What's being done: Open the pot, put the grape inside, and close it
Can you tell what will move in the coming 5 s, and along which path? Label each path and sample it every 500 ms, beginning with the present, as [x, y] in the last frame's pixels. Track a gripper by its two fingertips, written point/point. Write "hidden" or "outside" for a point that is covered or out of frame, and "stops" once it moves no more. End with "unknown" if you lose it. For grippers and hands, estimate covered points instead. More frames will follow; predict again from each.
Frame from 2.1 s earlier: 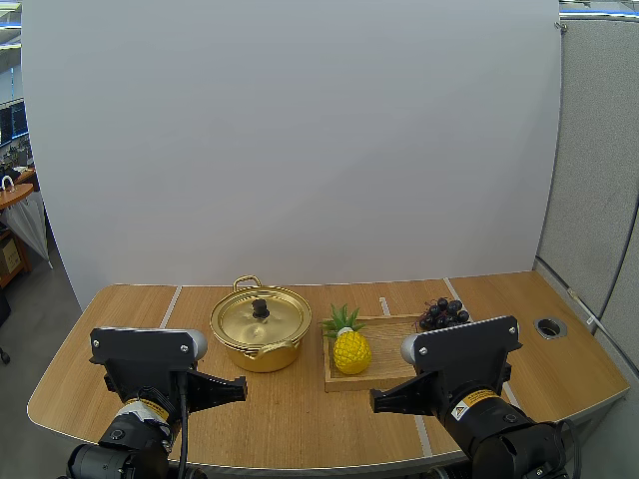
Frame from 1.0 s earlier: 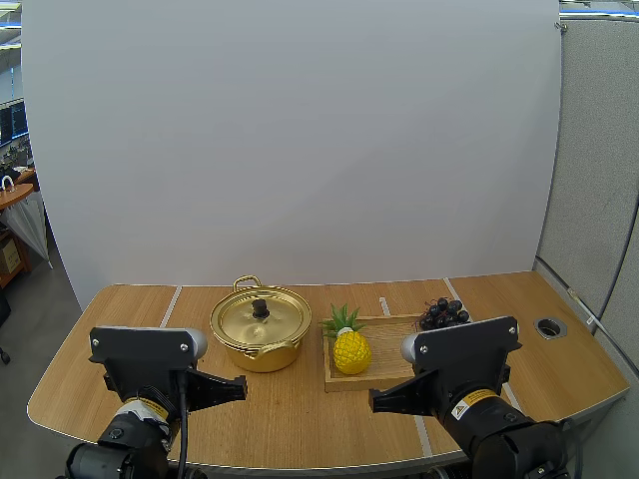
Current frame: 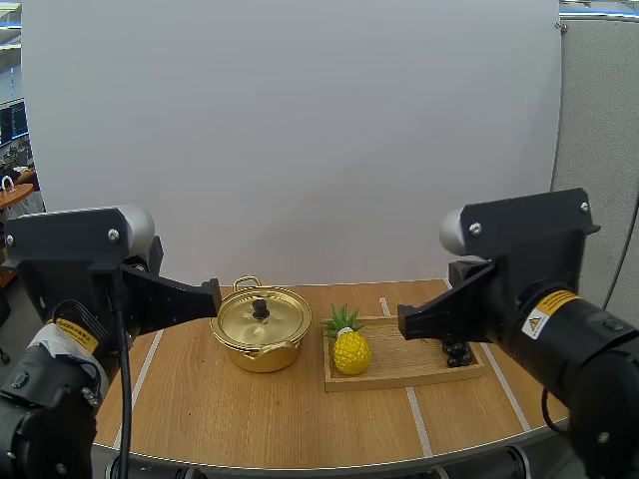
gold pot lid with black knob: [261, 316] [261, 316] [261, 316] [261, 316] [261, 316] [261, 316] [261, 316] [260, 316] [258, 296] [250, 199] [230, 90]
robot's left gripper: [157, 234]/[157, 234] [162, 252]/[162, 252] [217, 260]/[225, 261] [204, 229]/[257, 242] [232, 257]/[270, 279] [240, 257]/[271, 275] [249, 281]/[277, 300] [248, 290]/[276, 308] [256, 291]/[266, 298] [249, 177]/[262, 185] [226, 3]/[243, 10]
robot's right gripper: [458, 261]/[458, 260] [470, 291]/[470, 291] [451, 314]/[451, 314] [417, 307]/[475, 300] [416, 305]/[474, 299] [416, 305]/[474, 298] [416, 305]/[474, 298] [416, 305]/[474, 298] [416, 305]/[474, 298] [416, 305]/[474, 298] [419, 295]/[477, 287]

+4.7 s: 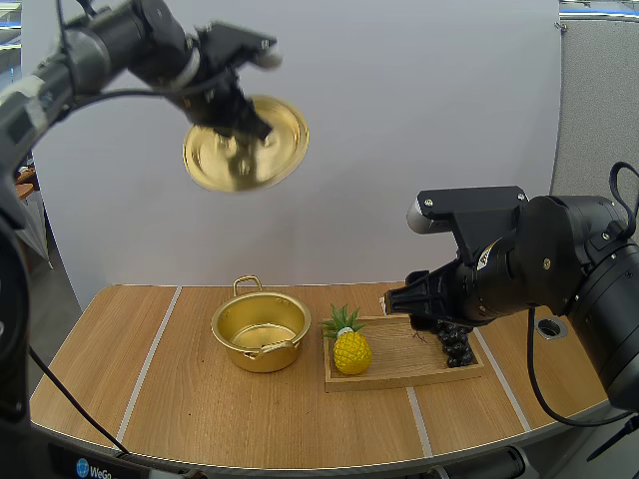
gold pot lid with black knob: [246, 144] [219, 55] [204, 1] hidden hidden hidden hidden hidden hidden hidden hidden
bunch of dark grapes: [447, 330] [447, 330] [447, 330] [447, 330] [447, 330] [448, 331] [450, 331] [451, 331] [452, 330] [455, 302] [370, 276]
robot's left gripper: [243, 127]/[257, 135] outside outside stops
robot's right gripper: [414, 301]/[472, 295] [430, 295]/[487, 289] [419, 296]/[469, 290] [432, 301]/[477, 292] [430, 291]/[471, 283] [425, 303]/[461, 294] [424, 310]/[459, 302] [429, 311]/[452, 306] [435, 303]/[447, 300] [440, 263]/[451, 261] [375, 237]/[386, 234]

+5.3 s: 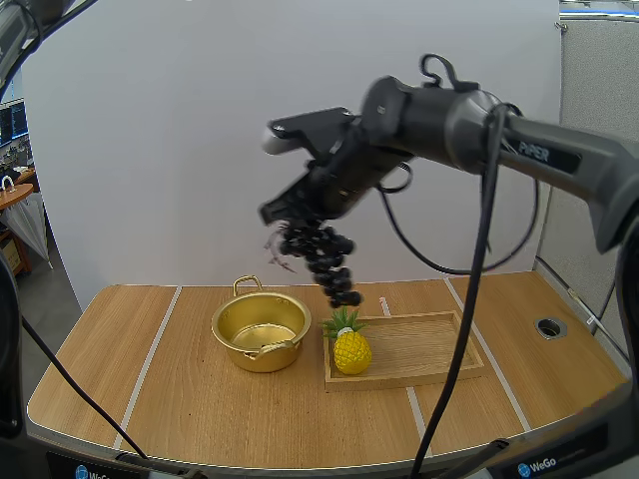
bunch of dark grapes: [319, 259] [270, 276] [259, 290] [261, 311] [261, 327] [259, 327] stops
robot's right gripper: [292, 214]/[303, 210] [240, 237]/[250, 233] [230, 254]/[239, 251] [234, 280]/[243, 277] [242, 298]/[251, 295] [232, 311]/[259, 299] [226, 291]/[261, 276] [234, 233]/[276, 217] [292, 260]/[341, 236] [346, 321]/[398, 293] [380, 318]/[388, 314]

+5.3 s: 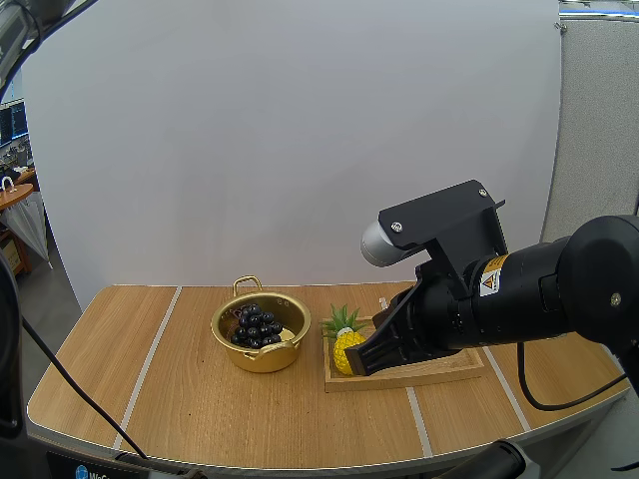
gold pot lid with black knob: hidden hidden hidden hidden [256, 210] [257, 231] [259, 267] [261, 298] [263, 308] [263, 313] [262, 315]
robot's left gripper: outside outside outside [240, 21]/[257, 28] [246, 76]/[262, 83] [257, 272]/[269, 278] [259, 282]/[269, 289] [261, 282]/[271, 288] [262, 290]/[272, 296] [257, 296]/[267, 302] [257, 300]/[267, 306]
robot's right gripper: [384, 316]/[384, 316] [396, 334]/[396, 334] [393, 335]/[393, 335] [394, 340]/[394, 340] stops

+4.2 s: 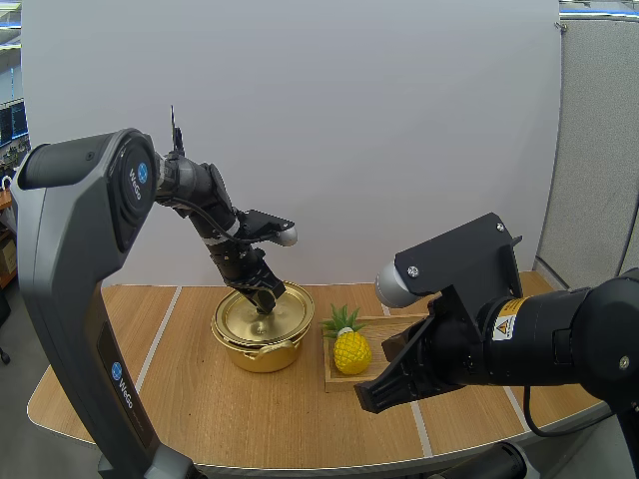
robot's left gripper: [262, 294]/[272, 299] [257, 299]/[266, 305] [255, 300]/[275, 311] [245, 269]/[273, 286] [220, 179]/[259, 209] [193, 203]/[246, 245] [190, 234]/[249, 277] [223, 295]/[223, 296] [164, 222]/[165, 222] [167, 269]/[167, 269] [208, 319]/[208, 319]
robot's right gripper: [394, 342]/[395, 342] [394, 342]/[395, 342] [394, 342]/[395, 342] [394, 342]/[395, 342] [394, 343]/[395, 343] [395, 342]/[396, 342] [398, 340]/[398, 340] [410, 331]/[411, 331] [435, 252]/[435, 252] [422, 314]/[422, 314] [414, 350]/[414, 350]

